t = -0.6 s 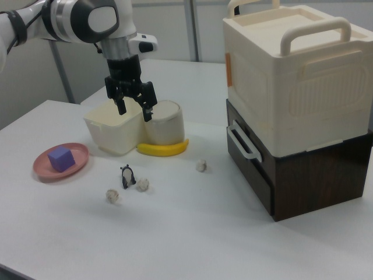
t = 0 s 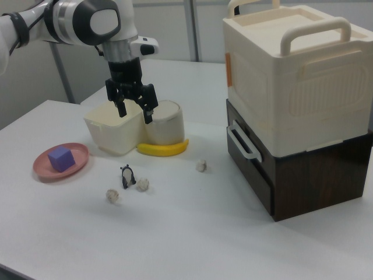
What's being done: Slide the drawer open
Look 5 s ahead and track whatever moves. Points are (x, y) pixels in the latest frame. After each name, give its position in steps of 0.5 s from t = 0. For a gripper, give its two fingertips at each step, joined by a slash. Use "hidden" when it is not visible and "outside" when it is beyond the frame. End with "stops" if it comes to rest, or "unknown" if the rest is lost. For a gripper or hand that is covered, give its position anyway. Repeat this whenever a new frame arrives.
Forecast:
dark wooden drawer with white handle: (251, 149) (251, 149) (251, 149) (251, 149) (251, 149) (251, 149) (250, 149) (247, 150) (242, 151) (236, 153) (232, 153)
black robot gripper: (123, 116)/(149, 123) (127, 115)/(153, 122) (134, 116)/(161, 121) (144, 117)/(173, 121) (173, 128)/(202, 127) (208, 141)/(234, 135) (221, 144)/(242, 136) (218, 149)/(234, 140) (189, 144)/(206, 139) (144, 132)/(165, 133) (113, 125)/(138, 129)

